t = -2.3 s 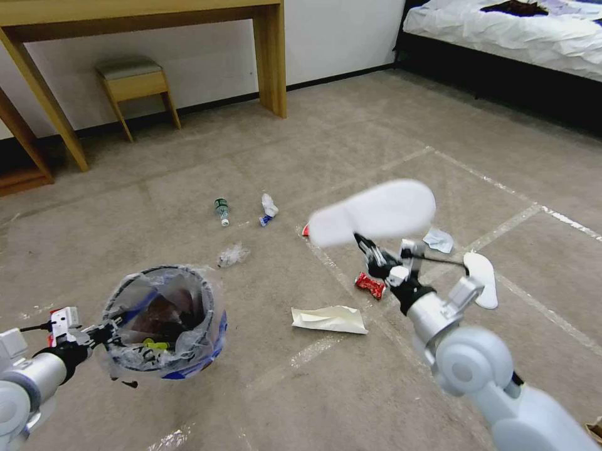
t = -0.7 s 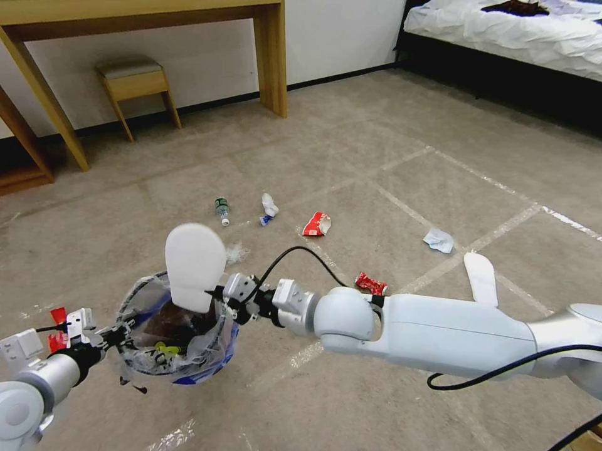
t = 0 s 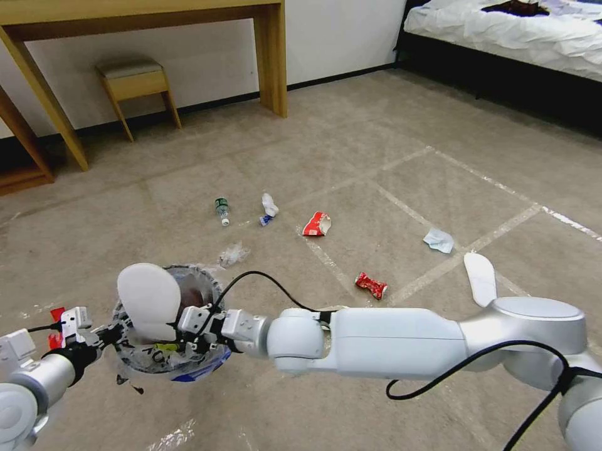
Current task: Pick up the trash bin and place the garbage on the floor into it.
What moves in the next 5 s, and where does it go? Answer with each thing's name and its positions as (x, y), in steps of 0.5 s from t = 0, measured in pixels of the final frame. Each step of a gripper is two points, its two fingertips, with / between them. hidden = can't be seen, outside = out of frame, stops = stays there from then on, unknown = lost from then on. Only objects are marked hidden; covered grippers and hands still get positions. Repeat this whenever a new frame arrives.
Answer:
trash bin with plastic liner: (172, 323) (173, 324) (173, 324) (173, 324) (172, 324) (172, 325) (172, 326) (173, 328) (172, 328) (165, 334) (157, 340)
white slipper: (150, 301) (147, 303) (158, 301) (164, 301) (164, 303) (163, 315) (164, 326) (165, 335) (164, 338) (156, 344) (149, 351)
robot's left gripper: (135, 314)/(135, 314) (136, 314)/(136, 314) (136, 313)/(137, 313) (136, 314)/(136, 314) (134, 313)/(134, 313) (134, 314)/(135, 314) (134, 317)/(134, 316) (133, 318)/(134, 318) (132, 319)/(132, 319) (128, 321)/(128, 321) (114, 334)/(114, 334)
robot's right gripper: (172, 322)/(172, 322) (170, 319)/(170, 320) (179, 318)/(179, 319) (184, 320)/(184, 320) (184, 322)/(184, 322) (189, 310)/(180, 333) (200, 290)/(181, 336) (218, 246)/(194, 293) (228, 232)/(200, 277) (316, 168)/(277, 196) (462, 149)/(418, 150)

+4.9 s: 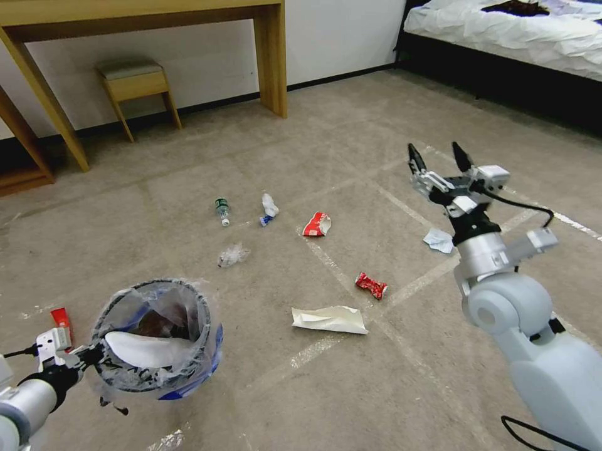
trash bin with plastic liner: (157, 339) (158, 343) (157, 345) (150, 348) (140, 351) (145, 350) (148, 348) (140, 359) (138, 364) (138, 366) (137, 369)
white slipper: (149, 350) (149, 355) (149, 358) (141, 361) (131, 365) (136, 362) (139, 360) (130, 373) (128, 379) (129, 381) (129, 385)
cream paper bag: (329, 319) (329, 319) (314, 319) (310, 327) (309, 337) stops
crushed red can: (371, 286) (371, 286) (353, 282) (350, 288) (349, 296) stops
robot's left gripper: (116, 330)/(116, 330) (114, 338)/(115, 338) (114, 342)/(114, 341) (98, 346)/(99, 345) (95, 350)/(96, 349) (99, 347)/(99, 347) (104, 345)/(104, 344) (93, 361)/(94, 361) (91, 367)/(92, 367) (91, 370)/(91, 369) (91, 374)/(91, 374)
robot's right gripper: (444, 139)/(401, 140) (469, 184)/(422, 188) (462, 201)/(417, 205) (452, 210)/(408, 214) (449, 212)/(405, 216) (419, 232)/(379, 242) (366, 306)/(344, 333) (336, 324)/(330, 359) (324, 327)/(321, 360) (319, 329)/(315, 361) (302, 328)/(297, 359)

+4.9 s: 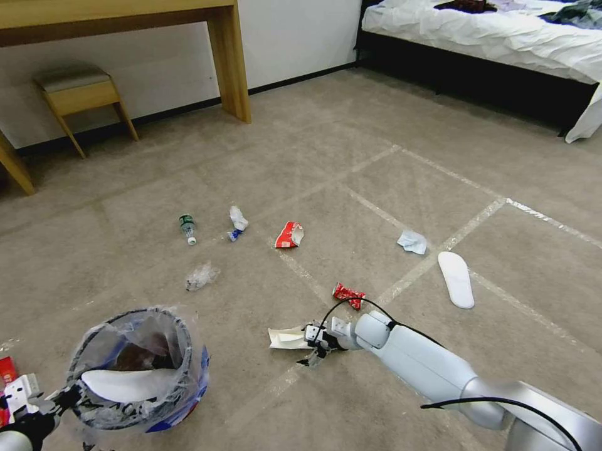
trash bin with plastic liner: (137, 369) (138, 370) (138, 371) (138, 372) (140, 369) (146, 361) (155, 346) stops
white slipper: (129, 384) (129, 385) (130, 386) (130, 387) (133, 383) (138, 375) (147, 359) (152, 353) stops
cream paper bag: (309, 337) (308, 335) (308, 334) (309, 328) (311, 302) (284, 239) (204, 205) (133, 225) (100, 263) (114, 274) (123, 290)
robot's left gripper: (91, 373)/(92, 372) (90, 375)/(91, 374) (92, 374)/(92, 374) (92, 374)/(93, 374) (93, 372)/(94, 372) (104, 357)/(104, 356) (115, 338)/(115, 337) stops
robot's right gripper: (304, 329)/(299, 360) (303, 320)/(298, 351) (305, 322)/(300, 345) (303, 330)/(302, 336) (306, 318)/(306, 318) (287, 233)/(287, 233) (233, 194)/(233, 194) (100, 232)/(100, 232) (93, 267)/(93, 267) (113, 277)/(113, 277) (120, 292)/(119, 292)

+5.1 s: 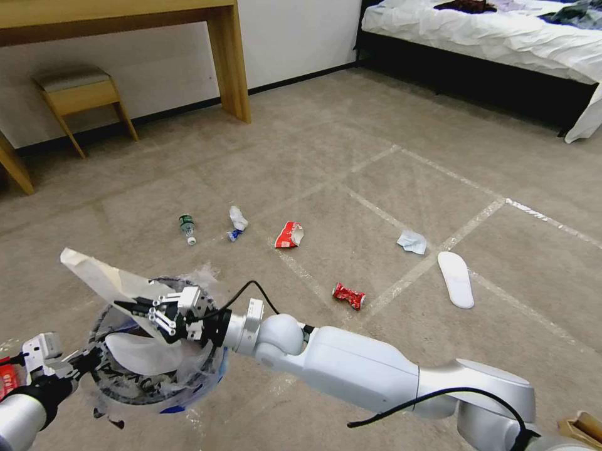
cream paper bag: (125, 293) (124, 310) (126, 317) (128, 321) (132, 326) (137, 331) (142, 337) (146, 339) stops
robot's right gripper: (122, 302)/(122, 302) (124, 323)/(123, 323) (124, 331)/(124, 332) (125, 334)/(125, 335) (130, 334)/(129, 334) (130, 336)/(130, 336) (135, 324)/(123, 348) (145, 307)/(119, 358) (143, 259)/(109, 310) (137, 249)/(99, 302) (182, 179)/(141, 219)

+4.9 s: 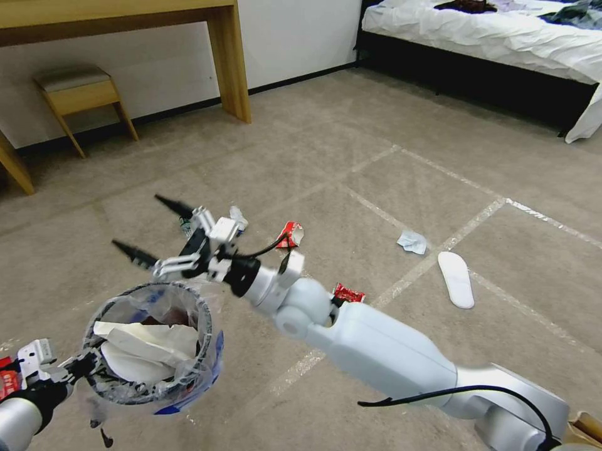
trash bin with plastic liner: (153, 349) (151, 344) (150, 338) (149, 339) (148, 342) (144, 345) (142, 344) (136, 349) (131, 354) (131, 360) (130, 363)
white slipper: (144, 361) (142, 358) (140, 354) (140, 355) (139, 357) (134, 360) (133, 360) (126, 366) (120, 372) (120, 377) (120, 381)
cream paper bag: (149, 342) (147, 339) (145, 335) (144, 336) (143, 339) (138, 341) (137, 339) (132, 345) (127, 351) (126, 357) (124, 362)
crushed red can: (349, 296) (349, 296) (349, 296) (349, 296) (349, 296) (352, 310) (357, 341) stops
robot's left gripper: (108, 340)/(109, 340) (107, 337)/(107, 337) (104, 333)/(105, 333) (103, 334)/(104, 334) (102, 337)/(103, 337) (98, 339)/(99, 339) (96, 341)/(96, 340) (88, 347)/(89, 347) (85, 353)/(85, 353) (85, 357)/(85, 357) (83, 364)/(84, 364)
robot's right gripper: (165, 193)/(124, 237) (331, 119)/(293, 135) (482, 129)/(434, 134) (505, 173)/(455, 174) (491, 206)/(441, 207) (478, 212)/(430, 213) (473, 214)/(425, 216) (471, 210)/(423, 216) (415, 242)/(379, 257) (388, 306)/(374, 336) (375, 327)/(364, 356)

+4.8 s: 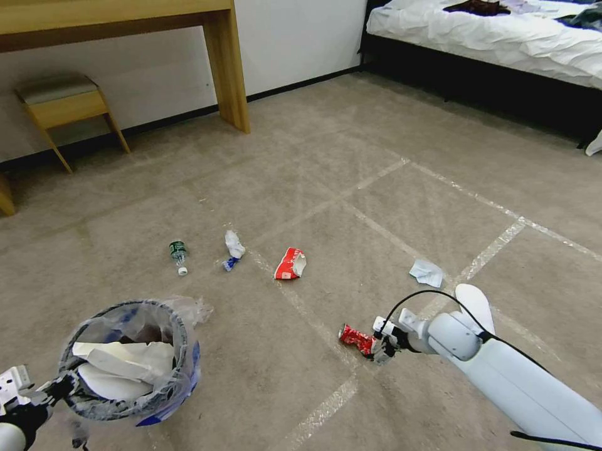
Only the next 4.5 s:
trash bin with plastic liner: (131, 363) (129, 364) (130, 364) (130, 364) (135, 358) (144, 349) (151, 342) stops
white slipper: (120, 381) (119, 382) (119, 382) (121, 382) (126, 376) (135, 366) (142, 359) stops
cream paper bag: (125, 361) (123, 363) (124, 363) (125, 363) (131, 356) (140, 346) (147, 339) stops
crushed red can: (357, 341) (357, 341) (357, 341) (354, 343) (344, 296) (299, 235) (231, 206) (155, 253) (140, 306) (144, 324)
robot's left gripper: (83, 362)/(84, 362) (81, 365)/(82, 365) (83, 366)/(83, 365) (84, 365)/(85, 365) (87, 361)/(87, 360) (99, 347)/(100, 347) (106, 338)/(106, 337) stops
robot's right gripper: (378, 325)/(365, 355) (371, 330)/(360, 357) (364, 330)/(354, 350) (359, 338)/(357, 343) (351, 311)/(349, 314) (329, 218)/(327, 220) (228, 202)/(224, 204) (159, 257)/(155, 260) (152, 303)/(149, 306) (152, 321)/(150, 325)

